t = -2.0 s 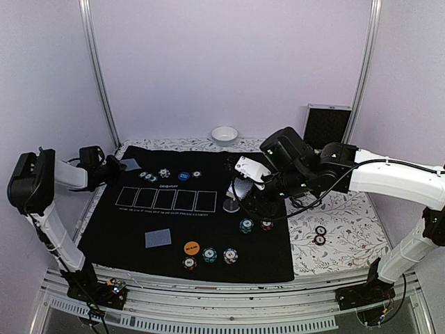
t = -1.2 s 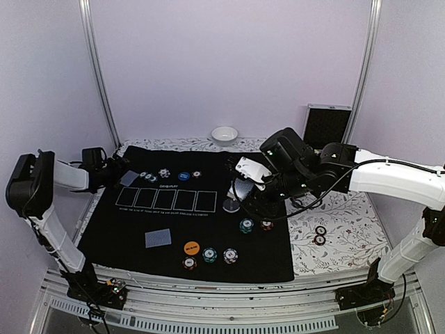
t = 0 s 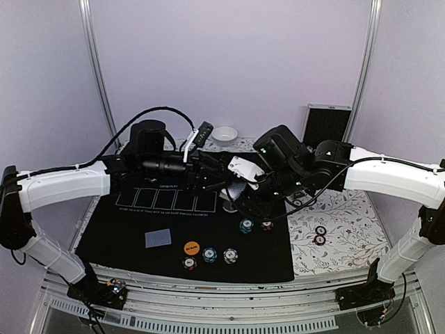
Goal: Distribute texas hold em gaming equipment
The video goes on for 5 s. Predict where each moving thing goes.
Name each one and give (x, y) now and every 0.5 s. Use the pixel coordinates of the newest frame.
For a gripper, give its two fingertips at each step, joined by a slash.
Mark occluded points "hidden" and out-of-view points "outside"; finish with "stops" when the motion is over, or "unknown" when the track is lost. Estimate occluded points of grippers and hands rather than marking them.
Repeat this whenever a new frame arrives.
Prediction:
blue-backed playing card: (234, 189) (234, 188) (232, 188) (226, 183) (200, 169) (174, 210) (159, 233) (158, 236) stops
blue-backed playing card: hidden hidden hidden hidden (234, 188) (234, 189) (234, 189) (234, 189) (234, 189) (230, 188) (224, 190)
robot's left gripper: (225, 169)/(232, 182) (222, 174)/(234, 185) (217, 170)/(226, 178) (221, 176)/(221, 176) (188, 163)/(188, 163) (156, 203)/(156, 203) (151, 232)/(151, 232) (149, 238)/(152, 233) (131, 223)/(146, 208) (176, 176)/(188, 178) (215, 174)/(221, 180)

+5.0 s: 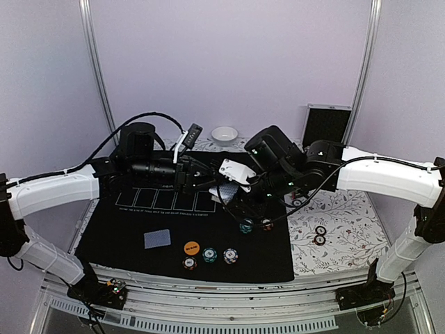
deck of blue-backed cards: (225, 193) (227, 194) (231, 198) (236, 191) (240, 188) (244, 187) (245, 187) (245, 186) (245, 187) (243, 187) (240, 187)
blue-backed playing card: (224, 190) (218, 183) (201, 161) (209, 159) hidden (244, 186) (244, 186) (244, 186) (244, 186) (244, 186) hidden
blue-backed playing card: hidden hidden (232, 196) (237, 189) (240, 186) (245, 185) (246, 184) (246, 184) (246, 184) (244, 185) (240, 185)
robot's left gripper: (216, 174)/(221, 181) (217, 177)/(217, 177) (188, 157)/(188, 157) (201, 158)/(201, 158) (240, 172)/(240, 172) (240, 174)/(240, 174) (238, 182)/(241, 178) (232, 190)/(241, 172) (218, 136)/(229, 124) (216, 165)/(220, 179) (227, 169)/(237, 183)
robot's right gripper: (226, 210)/(231, 198) (226, 209)/(231, 197) (234, 212)/(239, 200) (238, 205)/(244, 194) (242, 203)/(248, 192) (245, 203)/(251, 192) (246, 202)/(252, 191) (246, 202)/(252, 191) (246, 203)/(252, 191) (243, 204)/(249, 192) (239, 202)/(245, 191)

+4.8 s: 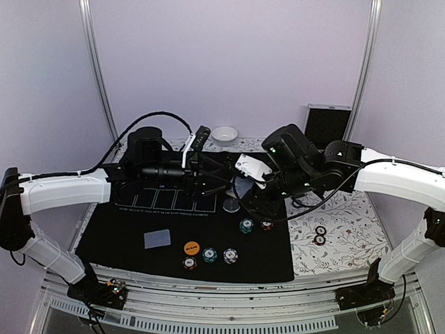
blue-backed playing card: (241, 185) (240, 184) (238, 183) (232, 177) (208, 155) (160, 142) (123, 164) (122, 172) (126, 176) stops
robot's left gripper: (226, 170)/(232, 186) (223, 167)/(237, 178) (220, 165)/(231, 175) (224, 170)/(224, 170) (209, 159)/(209, 159) (145, 131)/(145, 131) (111, 166)/(112, 166) (119, 175)/(119, 174) (120, 182)/(121, 175) (122, 179)/(126, 157) (143, 151)/(157, 137)

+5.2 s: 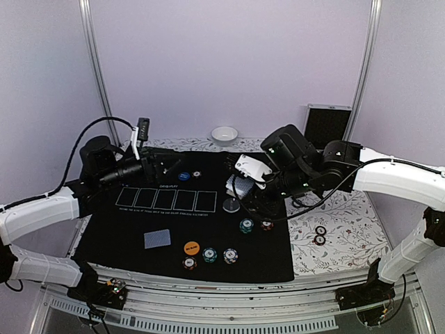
deck of blue-backed cards: (240, 186) (234, 189) (230, 190) (229, 189) (230, 189) (233, 190) (235, 190) (236, 188) (237, 185) (241, 182) (243, 182)
blue-backed ace card: (240, 184) (234, 185) (230, 186) (227, 185) (218, 173) (200, 160) hidden (129, 177) (140, 180) (133, 183) (133, 188)
blue-backed face card: hidden hidden hidden hidden (230, 185) (233, 186) (235, 186) (236, 184) (238, 182) (242, 179) (244, 179)
robot's left gripper: (175, 153)/(187, 159) (222, 173)/(226, 190) (217, 169)/(227, 179) (217, 170)/(221, 175) (213, 170)/(213, 171) (183, 151)/(183, 151) (133, 162)/(133, 163) (116, 180)/(116, 181) (130, 190)/(130, 190) (124, 189)/(124, 189) (125, 189)/(125, 190)
robot's right gripper: (241, 204)/(247, 193) (234, 204)/(239, 193) (230, 206)/(235, 195) (230, 206)/(236, 195) (231, 204)/(237, 193) (234, 206)/(240, 195) (237, 206)/(242, 195) (238, 205)/(244, 194) (238, 203)/(243, 192) (241, 202)/(246, 190) (243, 201)/(248, 189)

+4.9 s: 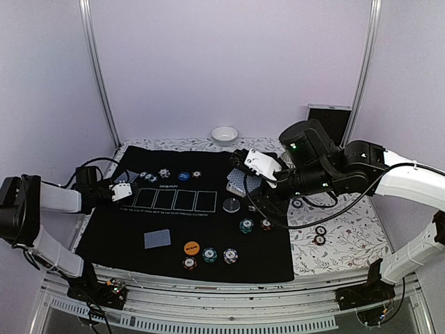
deck of blue-backed cards: (243, 182) (244, 182) (249, 183) (250, 182) (251, 182) (251, 182) (250, 183) (242, 180) (235, 179) (232, 178) (232, 177)
blue-backed ace card: (133, 188) (133, 184) (133, 191) (130, 196) stops
blue-backed face card: (244, 179) (245, 179) (250, 180) (251, 179) (252, 179) (252, 179) (251, 180) (242, 178) (235, 176) (232, 175) (232, 174)
robot's left gripper: (124, 190)/(124, 190) (124, 186)/(124, 186) (125, 195)/(126, 198) (126, 201)/(126, 204) (124, 198)/(124, 207) (124, 191)/(124, 210) (140, 164)/(140, 193) (137, 116)/(149, 152) (115, 84)/(136, 111) (200, 132)/(202, 158) (221, 156)/(228, 173)
robot's right gripper: (243, 201)/(248, 189) (244, 201)/(249, 189) (248, 201)/(253, 189) (250, 200)/(255, 188) (250, 201)/(255, 189) (250, 201)/(255, 189) (250, 202)/(255, 190) (242, 198)/(247, 186) (236, 196)/(241, 185) (234, 195)/(239, 184) (232, 195)/(237, 184)

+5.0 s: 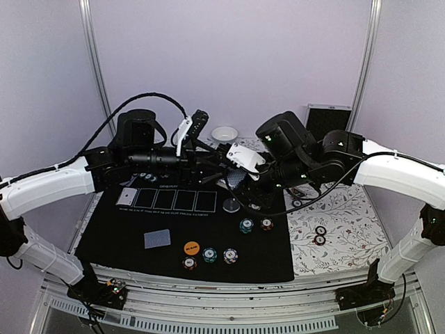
deck of blue-backed cards: (232, 177) (232, 176) (232, 176) (232, 177) (234, 180) (240, 180) (248, 180) stops
blue-backed face card: (232, 174) (232, 173) (232, 173) (226, 171) (203, 153) (163, 139) (141, 166) (150, 180) (149, 190) (147, 196) (148, 198)
robot's left gripper: (221, 156)/(228, 173) (216, 149)/(228, 162) (220, 153)/(224, 163) (220, 159)/(221, 161) (202, 144)/(202, 144) (159, 134)/(159, 134) (142, 173)/(142, 173) (149, 185)/(149, 185) (147, 195)/(147, 196) (148, 203)/(148, 203) (150, 192)/(145, 216)
robot's right gripper: (232, 195)/(237, 183) (232, 194)/(238, 183) (232, 194)/(238, 183) (233, 194)/(238, 183) (235, 197)/(240, 186) (239, 197)/(245, 186) (247, 197)/(253, 185) stops

